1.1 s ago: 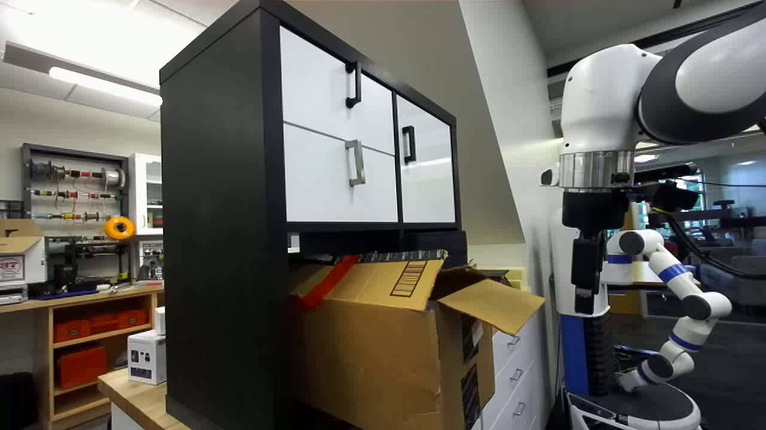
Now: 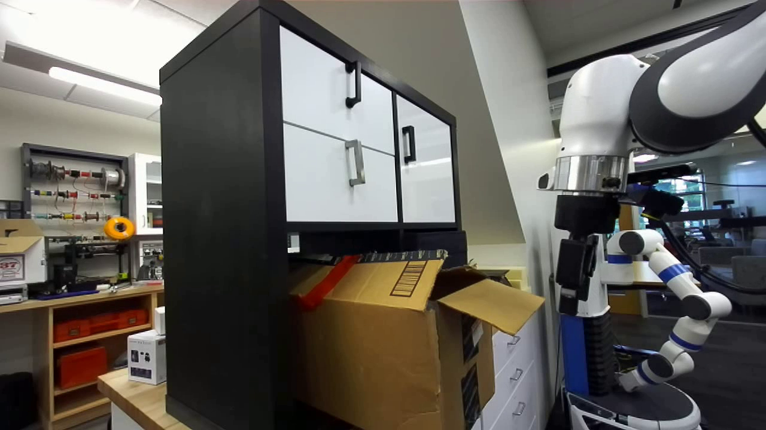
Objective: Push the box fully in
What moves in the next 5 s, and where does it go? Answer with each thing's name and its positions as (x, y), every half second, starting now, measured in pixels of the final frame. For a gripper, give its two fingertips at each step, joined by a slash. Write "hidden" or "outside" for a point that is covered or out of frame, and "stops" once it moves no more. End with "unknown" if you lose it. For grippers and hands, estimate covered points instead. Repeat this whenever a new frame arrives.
open cardboard box: (393, 346) (393, 346) (393, 346) (388, 346) (384, 346) (378, 345) (361, 341) (352, 340) (346, 339) (338, 337) (337, 336)
gripper: (580, 298)/(569, 312) (566, 314)/(555, 323) (544, 318)/(537, 326) (528, 343)/(525, 351) (508, 347)/(506, 349) (489, 344)/(489, 344) (460, 333)/(459, 333) (429, 359)/(429, 359) (401, 363)/(401, 363) (385, 360)/(384, 361) (407, 353)/(400, 357)

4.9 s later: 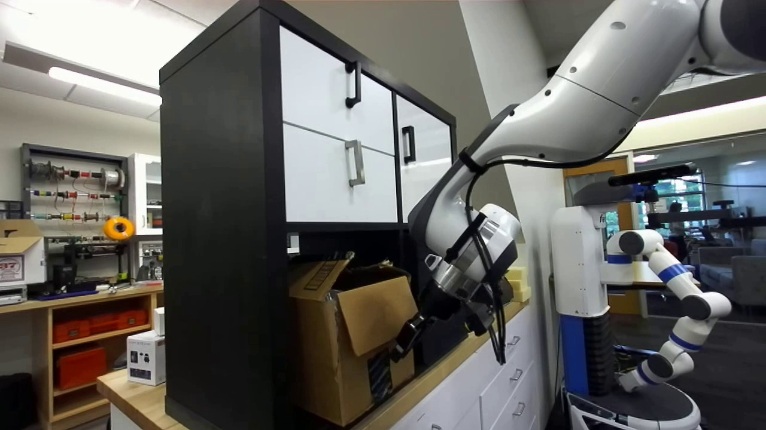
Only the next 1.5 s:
gripper: (401, 355)/(395, 359) (451, 335)/(435, 342) (493, 326)/(472, 336) (511, 316)/(489, 326)

